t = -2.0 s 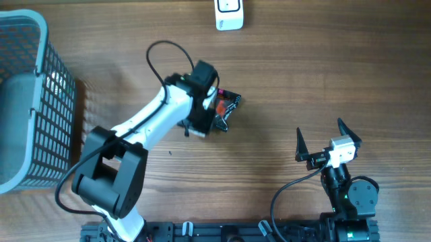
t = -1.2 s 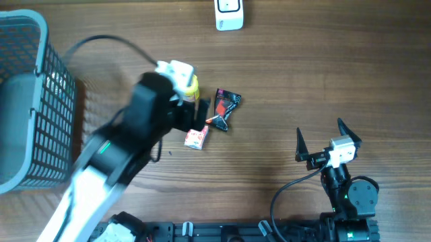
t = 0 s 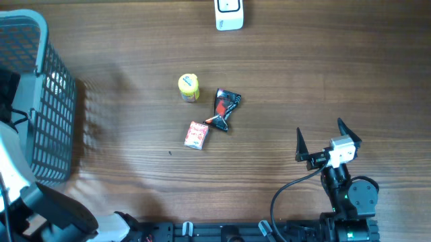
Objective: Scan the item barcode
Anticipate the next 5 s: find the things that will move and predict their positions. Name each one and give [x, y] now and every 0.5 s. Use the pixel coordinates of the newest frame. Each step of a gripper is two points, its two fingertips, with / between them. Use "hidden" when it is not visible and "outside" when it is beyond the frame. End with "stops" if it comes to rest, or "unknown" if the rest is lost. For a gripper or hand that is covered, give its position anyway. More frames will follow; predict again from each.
small tin can: [55, 83] [55, 83] [58, 81] [60, 82] [59, 87] [57, 89] [54, 90] [52, 91] [50, 94] [49, 94] [55, 90]
robot's left gripper: outside/[5, 72] [19, 102]/[29, 72] [36, 86]/[51, 61] [37, 91]/[54, 67] [45, 100]/[62, 76] [43, 105]/[60, 80] [44, 107]/[61, 83] [36, 114]/[52, 88] [27, 126]/[40, 98] [34, 104]/[46, 76] [39, 103]/[56, 76]

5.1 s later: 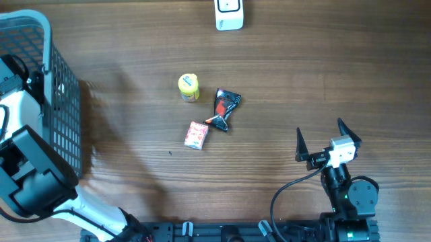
small tin can: [57, 89] [57, 89] [57, 90] [55, 93] [44, 104] [38, 104] hidden hidden hidden hidden hidden
robot's left gripper: [38, 104]/[55, 77] [41, 106]/[58, 80] [43, 106]/[59, 80] [45, 112]/[59, 85] [31, 131]/[43, 101] [19, 118]/[30, 87] [23, 111]/[36, 81] [30, 118]/[44, 89] [33, 120]/[46, 92] [35, 116]/[44, 98] [34, 113]/[43, 94]

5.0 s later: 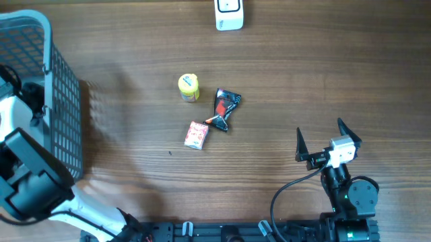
small tin can: hidden [28, 79] [26, 47] [53, 22] [102, 20] [144, 40] [171, 70] stops
robot's left gripper: [34, 113]/[43, 94] [14, 85]/[24, 64] [13, 54]/[19, 33] [35, 24]/[40, 6] [100, 16]/outside [132, 43]/[146, 26] [134, 60]/[150, 44] [141, 65]/[159, 51] [141, 60]/[162, 49] [144, 70]/[170, 58] [103, 34]/[143, 25]

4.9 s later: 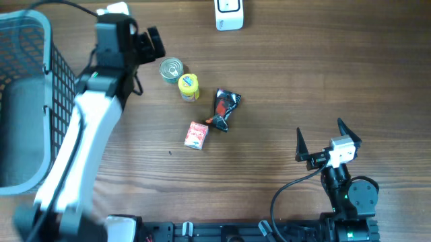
robot's left gripper: [119, 42]/[154, 33] [38, 49]/[96, 36] [21, 57]/[82, 42] [53, 76]/[106, 65] [64, 89]/[114, 79] [67, 98]/[116, 88] [54, 120]/[105, 107] [52, 133]/[102, 118] stops
robot's right gripper: [299, 128]/[336, 119] [299, 128]/[336, 119] [297, 129]/[334, 119] [288, 127]/[319, 111] [272, 59]/[300, 49] [234, 64]/[265, 45] [207, 81]/[235, 69] [165, 98]/[186, 72] [166, 87]/[188, 63] [173, 91]/[197, 74] [174, 91]/[197, 78]

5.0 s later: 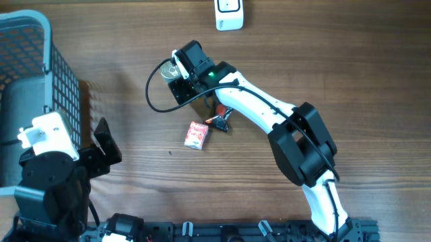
yellow bottle: hidden [189, 87] [195, 95] [203, 103] [203, 104] [203, 106] [203, 106] [203, 106] [203, 106] hidden hidden
robot's left gripper: [53, 136]/[102, 122] [53, 136]/[103, 122] [53, 137]/[103, 123] [53, 138]/[103, 124] [53, 138]/[103, 124] [54, 138]/[103, 124] [56, 144]/[102, 125] [57, 147]/[102, 127] stops
robot's right gripper: [174, 91]/[197, 78] [181, 96]/[195, 87] [196, 112]/[204, 98] [209, 121]/[222, 95] [206, 118]/[223, 93] [184, 100]/[216, 95] [190, 90]/[214, 113] [190, 94]/[211, 118] [195, 99]/[212, 119] [195, 104]/[210, 113] [193, 110]/[209, 105]

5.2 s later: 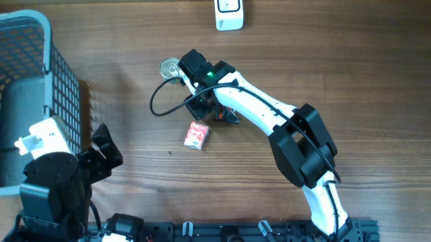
yellow bottle: hidden hidden [194, 101] [193, 101] [193, 101] [194, 102] [194, 104] [192, 104] [197, 99] [195, 91] [195, 78]
robot's right gripper: [194, 112]/[208, 102] [197, 111]/[206, 83] [196, 115]/[209, 88] [177, 106]/[206, 92] [182, 90]/[207, 111] [183, 89]/[201, 113] [190, 96]/[204, 113] [185, 97]/[198, 111] [188, 95]/[201, 108] [193, 81]/[202, 96] [193, 70]/[200, 85]

